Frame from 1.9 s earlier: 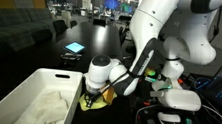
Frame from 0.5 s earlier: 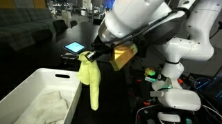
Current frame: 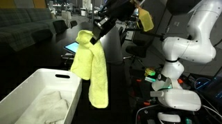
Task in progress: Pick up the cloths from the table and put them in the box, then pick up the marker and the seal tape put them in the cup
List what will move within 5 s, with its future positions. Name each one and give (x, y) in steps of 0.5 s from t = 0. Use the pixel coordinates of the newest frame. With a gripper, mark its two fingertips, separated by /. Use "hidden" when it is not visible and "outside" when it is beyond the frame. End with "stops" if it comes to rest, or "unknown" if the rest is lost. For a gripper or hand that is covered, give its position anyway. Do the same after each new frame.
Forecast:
yellow cloth: (92, 67) (99, 75) (105, 88) (111, 101) (109, 107) (99, 107) (96, 107) (98, 106) (97, 105) stops
gripper: (92, 41)/(91, 41) (97, 51)/(97, 52) (109, 64)/(109, 64) (115, 78)/(115, 79) (111, 97)/(112, 98) (92, 88)/(92, 88) (101, 90)/(101, 90) (106, 85)/(105, 85) (104, 78)/(103, 78) (104, 76)/(97, 77) (107, 81)/(93, 85)

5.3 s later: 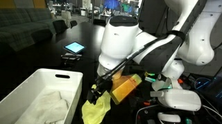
yellow cloth: (97, 105) (97, 105) (97, 105) (97, 105) (97, 105) (97, 105) (96, 105) (95, 106) (95, 105) (94, 96) (96, 79)
gripper: (107, 92)/(94, 102) (102, 102)/(93, 119) (97, 112)/outside (97, 114)/outside (96, 107)/(97, 121) (96, 107)/(97, 122) (96, 110)/outside (95, 116)/(95, 123) (92, 112)/(92, 114) (92, 92)/(91, 93) (95, 63)/(94, 65)

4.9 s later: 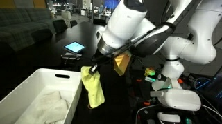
yellow cloth: (93, 86) (106, 58) (99, 42) (73, 44) (51, 54) (48, 73) (50, 97) stops
gripper: (93, 72)/(92, 73) (105, 39)/(103, 40) (99, 14)/(97, 14) (67, 16)/(64, 16) (44, 29)/(41, 29) (39, 50)/(37, 52) (45, 56)/(37, 62) (58, 61)/(45, 73) (82, 75)/(74, 88) (101, 84)/(96, 96) (99, 88)/(95, 100)

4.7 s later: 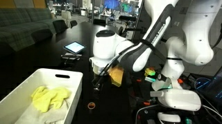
gripper: (102, 86)/(97, 98) (97, 90)/(92, 102) (96, 98)/(91, 110) (95, 101)/(90, 113) (94, 102)/(89, 115) (92, 102)/(88, 115) (91, 103)/(88, 115) (92, 103)/(89, 115) (93, 104)/(90, 115) (93, 106)/(91, 112) (93, 105)/(91, 112)

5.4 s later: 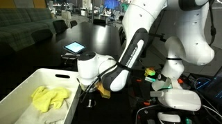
orange tape roll: (92, 103) (92, 99) hidden hidden hidden hidden hidden hidden hidden hidden hidden
gripper: (93, 102)/(92, 109) (92, 96)/(92, 104) (88, 101)/(89, 110) (80, 116)/outside outside outside outside outside outside outside outside

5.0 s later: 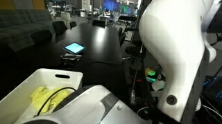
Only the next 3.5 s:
gripper: outside outside outside outside outside (91, 107)/outside (111, 93)/(109, 107) (127, 87)/(126, 99)

